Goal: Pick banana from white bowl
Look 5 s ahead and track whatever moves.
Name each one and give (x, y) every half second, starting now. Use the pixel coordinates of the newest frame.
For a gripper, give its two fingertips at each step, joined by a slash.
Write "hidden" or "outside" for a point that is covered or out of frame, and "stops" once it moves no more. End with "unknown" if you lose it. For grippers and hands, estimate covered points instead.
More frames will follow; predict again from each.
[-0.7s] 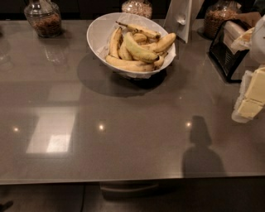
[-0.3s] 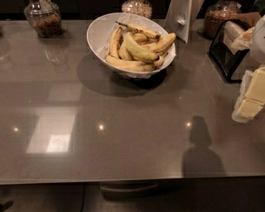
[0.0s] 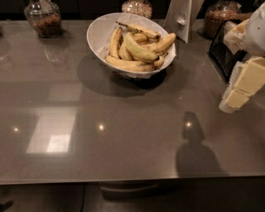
robot gripper: (224, 108)/(225, 39) (191, 85)/(202, 25) (180, 77)/(195, 21) (160, 66)/(177, 14) (146, 59)/(166, 14) (135, 53)/(157, 19) (127, 53)/(149, 23) (123, 55)/(144, 28) (124, 56)/(143, 33) (128, 57)/(143, 37) (131, 59)/(144, 41)

